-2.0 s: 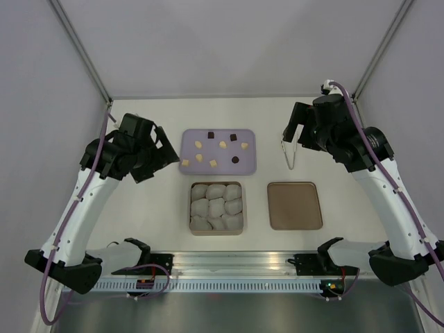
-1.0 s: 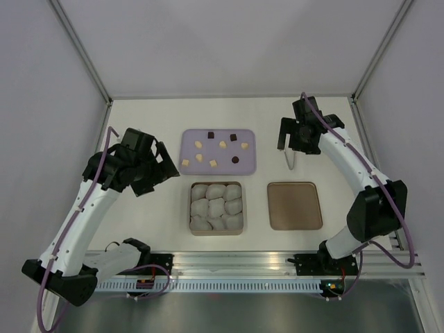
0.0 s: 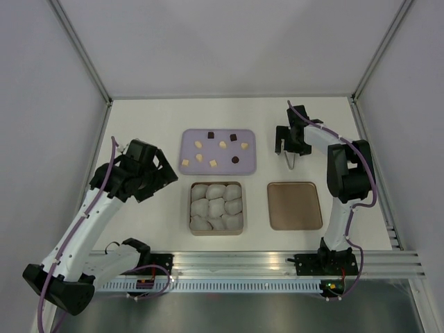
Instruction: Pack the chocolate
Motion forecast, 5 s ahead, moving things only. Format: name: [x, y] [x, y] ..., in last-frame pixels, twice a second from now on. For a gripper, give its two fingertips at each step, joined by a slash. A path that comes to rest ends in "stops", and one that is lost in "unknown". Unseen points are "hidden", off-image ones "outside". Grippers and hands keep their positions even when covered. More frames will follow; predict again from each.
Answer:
metal tongs with white tips: [289, 151] [289, 151] [290, 151] [290, 151] [291, 155] [282, 157] [267, 155] [253, 154] stops
robot's right gripper: [280, 153]/[299, 154] [282, 154]/[298, 155] [285, 153]/[297, 155] [287, 154]/[295, 155] [291, 157]/[298, 158] [267, 157]/[275, 157] [250, 155]/[258, 154] [249, 156]/[257, 155] [248, 159]/[257, 157] stops

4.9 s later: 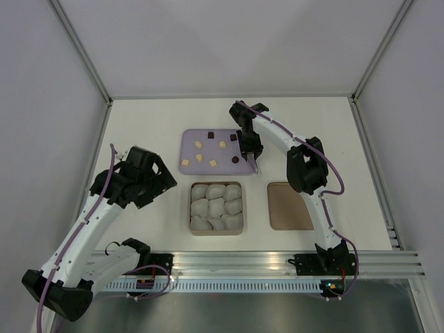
metal tongs with white tips: [250, 157] [250, 156] [246, 164] [243, 172] [237, 195] [237, 198] [237, 199] stops
white heart-shaped chocolate: hidden hidden [239, 162] [237, 167] [229, 189] hidden hidden hidden hidden hidden hidden
robot's left gripper: [152, 198]/[174, 184] [152, 199]/[174, 184] [154, 200]/[176, 185] [156, 201]/[177, 186] [156, 205]/[177, 190] [155, 205]/[176, 190] [154, 207]/[175, 192] stops
robot's right gripper: [247, 160]/[254, 159] [248, 157]/[254, 156] [246, 164]/[251, 163] [241, 172]/[247, 170] [237, 200]/[242, 197] [235, 200]/[240, 198] [236, 201]/[241, 198] [236, 202]/[241, 200] stops

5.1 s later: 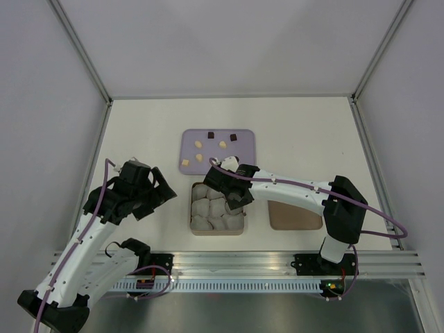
metal tongs with white tips: [238, 202] [238, 201] [232, 193] [219, 171] [216, 163] [217, 165] [218, 165] [218, 164] [219, 165] [225, 180] [221, 199]
white square chocolate: [213, 164] [213, 164] [213, 164] hidden hidden hidden hidden hidden hidden [217, 172] hidden
robot's right gripper: [236, 204]/[242, 202] [236, 205]/[243, 202] [233, 201]/[241, 199] [213, 167]/[221, 165] [214, 166]/[221, 164] [216, 170]/[223, 167] [217, 168]/[223, 166] [217, 168]/[222, 166] [219, 165]/[224, 163] [223, 187]/[228, 184] [222, 202]/[226, 200]

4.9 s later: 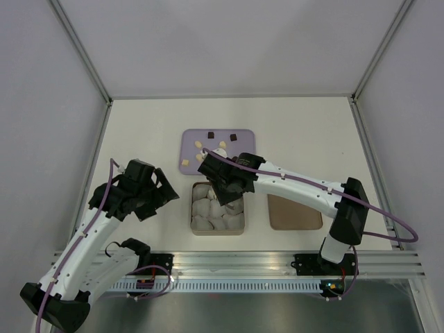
metal tongs with white tips: [221, 199] [220, 200] [221, 199] [222, 197] [223, 196] [223, 196] [222, 194] [221, 190] [212, 171] [214, 149] [228, 136]
robot's right gripper: [222, 202]/[227, 200] [219, 202]/[224, 199] [219, 199]/[224, 197] [223, 199]/[227, 197] [223, 199]/[227, 197] [222, 199]/[228, 196] [221, 197]/[227, 195] [220, 193]/[226, 191] [210, 173]/[216, 171] [212, 152]/[218, 151] [227, 137]/[234, 135]

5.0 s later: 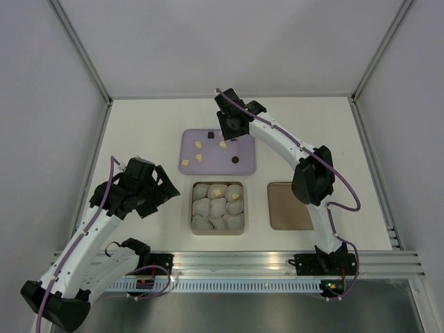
metal tongs with white tips: [228, 136] [227, 140] [227, 141] [226, 143] [229, 146] [231, 143] [234, 149] [234, 151] [229, 151] [226, 154] [234, 150]
robot's right gripper: [227, 137]/[234, 135] [224, 141]/[231, 138] [224, 141]/[231, 139] [225, 144]/[230, 142] [228, 148]/[232, 146] [228, 143]/[233, 141] [234, 152]/[240, 150] [234, 155]/[239, 153] [233, 149]/[237, 147] [224, 157]/[229, 155] [235, 154]/[241, 151]

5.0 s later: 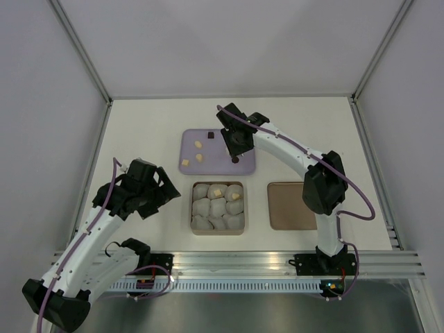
metal tongs with white tips: [234, 151] [232, 148] [231, 148] [230, 147] [230, 146] [211, 167] [208, 183] [209, 192] [210, 192] [210, 190] [210, 187]
white rounded chocolate: hidden hidden hidden hidden [225, 146] [204, 165] [200, 181] [202, 191] stops
robot's right gripper: [235, 154]/[241, 152] [230, 151]/[237, 149] [230, 151]/[237, 149] [230, 150]/[235, 148] [230, 149]/[234, 147] [214, 165]/[218, 163] [208, 186]/[212, 184] [211, 193]/[215, 191] [210, 194]/[214, 192] [210, 194]/[215, 190] [207, 187]/[213, 183]

